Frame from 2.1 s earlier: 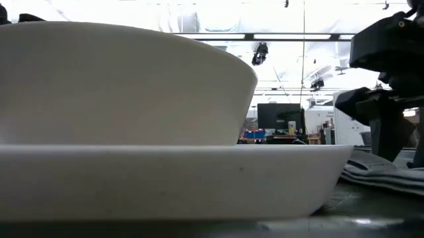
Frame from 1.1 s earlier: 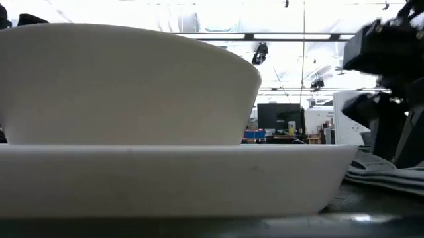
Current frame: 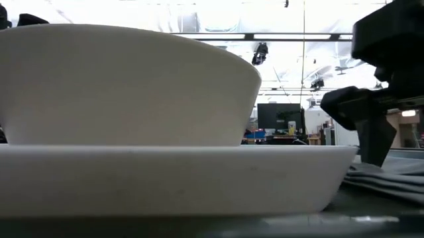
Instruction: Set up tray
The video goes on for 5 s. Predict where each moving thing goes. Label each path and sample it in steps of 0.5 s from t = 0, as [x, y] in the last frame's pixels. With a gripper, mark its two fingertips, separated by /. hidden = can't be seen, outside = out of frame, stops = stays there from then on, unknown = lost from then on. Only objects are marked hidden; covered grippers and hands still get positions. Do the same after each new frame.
white bowl: [124, 93] [115, 93] stops
white plate: [157, 180] [147, 180] stops
robot's right gripper: outside/[371, 187] outside/[372, 193] outside/[372, 138] [361, 59]/[325, 80] [306, 64]/[305, 73] [298, 99]/[308, 101] [300, 120]/[315, 120] [299, 132]/[317, 132] [304, 155]/[323, 153] [308, 164]/[324, 160] [305, 164]/[321, 160]

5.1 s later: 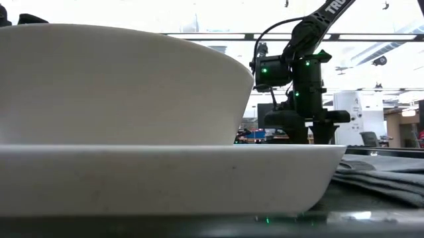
white-handled fork: hidden hidden hidden [321, 129] [345, 124] [366, 134] [374, 153] [394, 157] [396, 159] [394, 160] [392, 161]
robot's right gripper: [304, 164]/[320, 161] [310, 163]/[312, 162] [308, 147]/[309, 147] [314, 132]/[315, 132] [330, 128]/[332, 129] [358, 143]/[361, 143] [361, 159]/[364, 159] [390, 160]/[393, 160] [394, 163]/[404, 163] [391, 163]/[410, 163] [385, 158]/[407, 157]

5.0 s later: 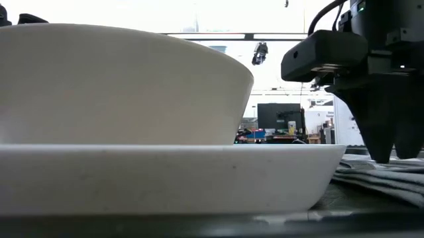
robot's right gripper: [385, 158]/[407, 157] [363, 149]/[375, 150] [325, 117]/[335, 119] [339, 108]/[348, 109] [370, 127]/[377, 127] [362, 141]/[367, 142] [347, 142]/[352, 142] [356, 152]/[361, 152] [355, 159]/[361, 160] [353, 159]/[358, 159] [358, 160]/[363, 160]

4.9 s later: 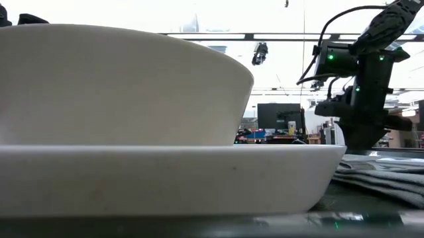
green-handled spoon: hidden hidden hidden hidden hidden [383, 128] [374, 126] [364, 134] [373, 142] [379, 155] [382, 168]
robot's right gripper: [355, 159]/[360, 160] [368, 162]/[372, 162] [372, 166]/[376, 166] [376, 157]/[379, 156] [373, 150]/[376, 150] [385, 135]/[389, 136] [383, 126]/[389, 126] [353, 139]/[361, 139] [383, 148]/[393, 149] [388, 163]/[398, 164] [396, 192]/[418, 194]

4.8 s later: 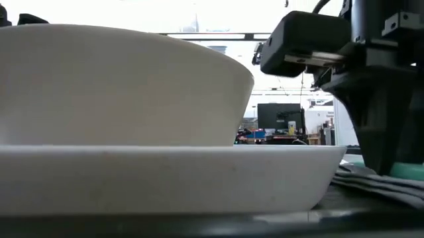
robot's right gripper: [387, 174]/[397, 175] [396, 194]/[420, 195] [402, 184]/outside [398, 182]/outside [397, 175]/outside [391, 160]/[422, 160] [349, 146]/[370, 145] [298, 145]/[311, 145] [265, 141]/[275, 141] [263, 140]/[271, 139] [270, 145]/[278, 145]

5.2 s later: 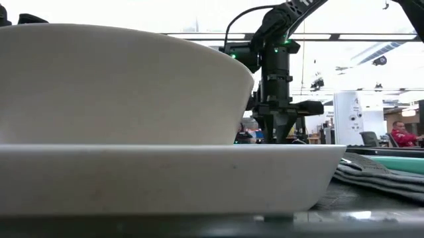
white knife: hidden hidden hidden hidden hidden [288, 129] [309, 121] [345, 115] [370, 122] [389, 136] [407, 150]
robot's right gripper: [272, 147]/[279, 147] [267, 147]/[273, 148] [272, 157]/[278, 157] [277, 162]/[283, 162] [278, 162]/[282, 162] [283, 139]/[284, 139] [305, 120]/[307, 120] [338, 114]/[341, 114] [398, 125]/[401, 125] outside outside

